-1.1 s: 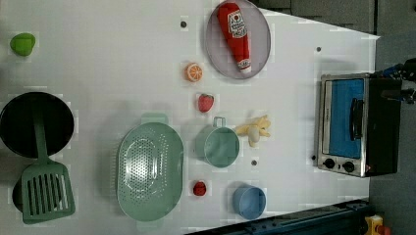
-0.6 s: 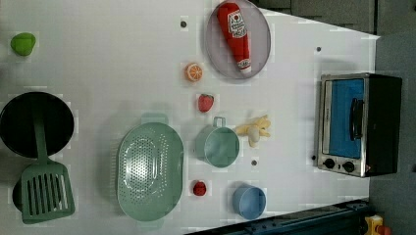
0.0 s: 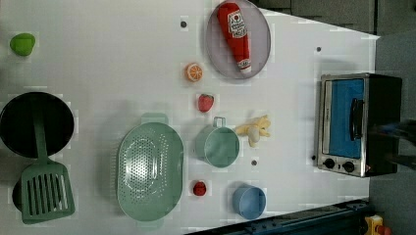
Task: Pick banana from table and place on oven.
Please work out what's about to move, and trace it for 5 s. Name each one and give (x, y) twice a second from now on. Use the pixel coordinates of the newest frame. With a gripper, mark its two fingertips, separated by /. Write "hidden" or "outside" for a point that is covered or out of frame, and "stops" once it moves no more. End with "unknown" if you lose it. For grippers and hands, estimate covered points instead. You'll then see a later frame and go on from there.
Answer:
peeled toy banana: (254, 130) (254, 130) (254, 130) (254, 130) (254, 130) (255, 130) (295, 127) (342, 124) (388, 120) (406, 117) (411, 128)
robot gripper: (370, 130)/(386, 157) (331, 126)/(347, 149) (292, 121)/(309, 142) (258, 117)/(274, 135) (254, 121)/(267, 135) (250, 126)/(261, 134) (290, 122)/(301, 132) (336, 117)/(348, 129) (383, 111)/(395, 126) (403, 109)/(413, 124) (407, 121)/(414, 134)

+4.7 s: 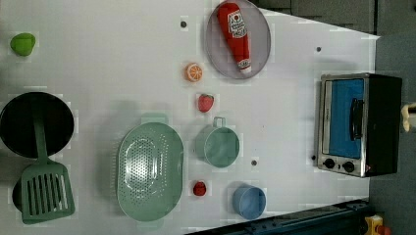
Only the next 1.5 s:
peeled toy banana: (411, 117) (410, 137) (399, 141) (396, 141)
robot gripper: (408, 110)/(414, 123) (406, 130)/(414, 143) (399, 127)/(414, 155) outside

